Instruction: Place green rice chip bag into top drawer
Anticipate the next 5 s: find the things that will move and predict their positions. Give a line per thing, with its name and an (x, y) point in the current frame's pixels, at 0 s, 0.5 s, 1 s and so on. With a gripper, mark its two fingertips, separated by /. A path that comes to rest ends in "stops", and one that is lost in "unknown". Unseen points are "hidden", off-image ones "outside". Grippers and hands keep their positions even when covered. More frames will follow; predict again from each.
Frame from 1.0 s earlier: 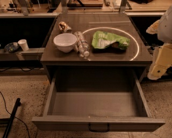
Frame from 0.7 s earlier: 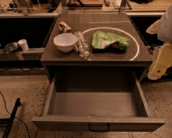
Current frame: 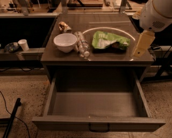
green rice chip bag: (110, 41) (110, 41) (110, 41) (110, 41) (110, 41) (114, 41) (126, 40) (123, 44) (114, 57) (110, 66) (105, 75)
yellow-fingered robot gripper: (135, 57)/(133, 17) (120, 51)/(121, 17) (108, 48)/(109, 26) (108, 49)/(108, 31) (107, 50)/(107, 37) (111, 45)/(111, 40) (123, 35)/(122, 33) (123, 39)/(122, 36) (115, 52)/(114, 49) (110, 61)/(109, 58) (104, 70)/(103, 67)

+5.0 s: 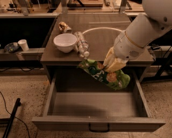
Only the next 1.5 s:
green rice chip bag: (105, 75) (104, 79) (101, 83) (100, 86)
yellow-fingered robot gripper: (104, 70)/(103, 67) (104, 75)/(102, 72) (101, 81)/(99, 78) (100, 84)/(98, 81)

